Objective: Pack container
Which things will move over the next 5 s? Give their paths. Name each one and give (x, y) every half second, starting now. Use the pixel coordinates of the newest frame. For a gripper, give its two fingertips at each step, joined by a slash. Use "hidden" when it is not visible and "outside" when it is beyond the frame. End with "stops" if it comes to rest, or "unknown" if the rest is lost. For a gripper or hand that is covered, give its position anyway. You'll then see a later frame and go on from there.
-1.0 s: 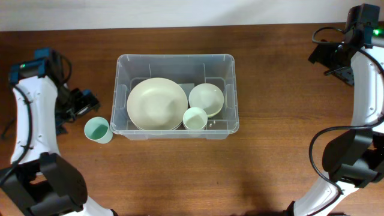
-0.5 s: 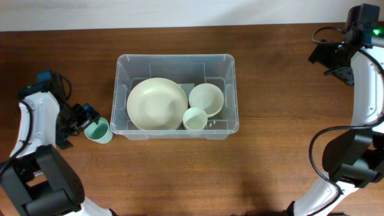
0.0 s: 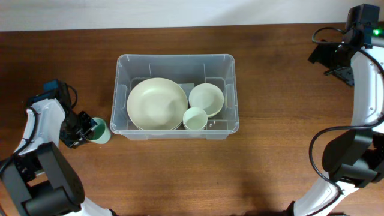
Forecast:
teal plastic cup: (98, 130) (102, 84) (127, 76) (167, 94) (192, 107) (194, 114) stops
robot's left gripper: (91, 141)/(91, 141) (68, 95)/(69, 95) (155, 81)/(155, 81) (181, 98)/(181, 98) (180, 105)/(180, 105) (171, 104)/(189, 111) (146, 88)/(175, 98) (101, 87)/(140, 93) (104, 136)/(141, 140) (115, 125)/(151, 136) (105, 112)/(140, 118)

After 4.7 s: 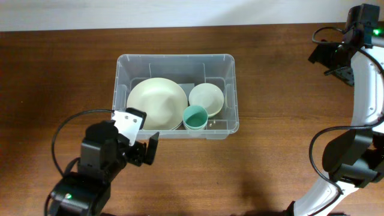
robot's left gripper: (124, 122)/(156, 134) (101, 118)/(137, 123) (91, 126)/(130, 129) (101, 133)/(135, 136) stops
robot's right gripper: (314, 61)/(341, 78) (314, 61)/(341, 78) (314, 61)/(341, 78) (314, 61)/(341, 78) (314, 61)/(341, 78) (314, 61)/(341, 78) (315, 61)/(342, 77) (304, 39)/(335, 53) (279, 98)/(309, 104) (270, 122)/(301, 121) (267, 130)/(299, 127)

